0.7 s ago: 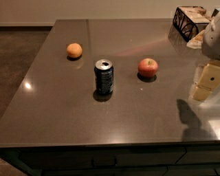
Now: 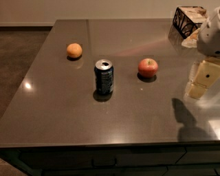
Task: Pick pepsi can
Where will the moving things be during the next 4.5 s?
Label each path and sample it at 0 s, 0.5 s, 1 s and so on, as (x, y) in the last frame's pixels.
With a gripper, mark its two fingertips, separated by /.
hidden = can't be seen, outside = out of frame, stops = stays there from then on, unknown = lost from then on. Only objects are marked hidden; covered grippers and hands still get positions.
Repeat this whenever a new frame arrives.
blue Pepsi can: (104, 77) (104, 77) (104, 77) (104, 77) (104, 77) (104, 76) (104, 74) (105, 72) (106, 60) (106, 49)
robot gripper: (188, 99)/(183, 44) (158, 94)/(163, 46) (127, 90)/(142, 47) (103, 89)/(124, 50) (94, 91)/(115, 55) (90, 89)/(109, 58) (93, 83)/(109, 59) (97, 77)/(108, 60) (98, 63)/(108, 47) (99, 51)/(109, 34)

